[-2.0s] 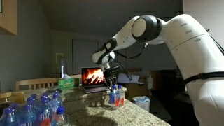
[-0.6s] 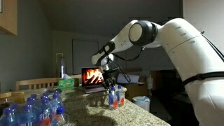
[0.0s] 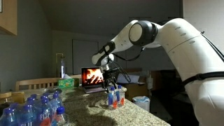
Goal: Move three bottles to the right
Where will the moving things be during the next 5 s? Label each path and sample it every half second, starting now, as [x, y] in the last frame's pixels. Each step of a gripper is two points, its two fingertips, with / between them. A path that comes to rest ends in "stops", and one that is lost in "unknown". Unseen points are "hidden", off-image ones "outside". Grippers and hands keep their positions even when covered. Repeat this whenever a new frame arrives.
gripper: [116, 89]/[109, 93] [113, 86]/[105, 89] [102, 81]/[94, 85] [85, 85]/[75, 90] [75, 86]/[62, 92] [73, 90]/[61, 97] [77, 91]/[71, 98] [81, 89]/[78, 95] [77, 92]/[74, 98] [64, 97]/[60, 105] [55, 108]/[47, 116]

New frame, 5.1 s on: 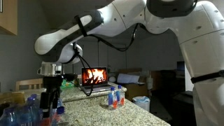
Fiji water bottle with blue cap: [61, 119] [61, 119] [61, 119] [61, 120] [60, 120] [56, 121] [50, 122] [59, 116] [88, 103] [96, 101] [100, 98]
gripper: [55, 108]/[47, 116] [58, 104]/[49, 113] [63, 106]/[53, 114] [61, 111]/[56, 116] [61, 112]/[57, 115] [59, 113]/[53, 116] [50, 118]/[42, 122] [57, 109]/[49, 112] [90, 88]/[85, 89] [98, 87]/[93, 88] [101, 86]/[96, 86]

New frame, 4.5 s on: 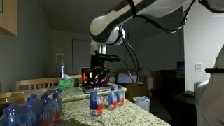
Fiji water bottle with blue cap: [96, 101] [100, 98] [103, 96] [103, 98] [106, 100] [106, 100] [108, 100] [107, 99] [106, 100] [105, 102] [105, 102]
gripper: [99, 87]/[93, 88] [101, 85]/[97, 86] [105, 83]/[101, 84] [106, 85]/[101, 86] [108, 88]/[104, 89] [108, 90]/[105, 91] [110, 90]/[106, 90] [109, 87]/[105, 88] [107, 90]/[104, 91] stops

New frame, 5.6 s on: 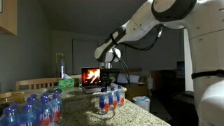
gripper: [106, 91]/[102, 92] [105, 92]/[101, 92] [105, 92]/[101, 93] [105, 92]/[101, 93] [106, 93]/[102, 94] [105, 93]/[101, 93] [105, 93]/[101, 93] [105, 92]/[101, 93] [106, 90]/[99, 91] [107, 84]/[97, 85] [112, 72]/[101, 72]

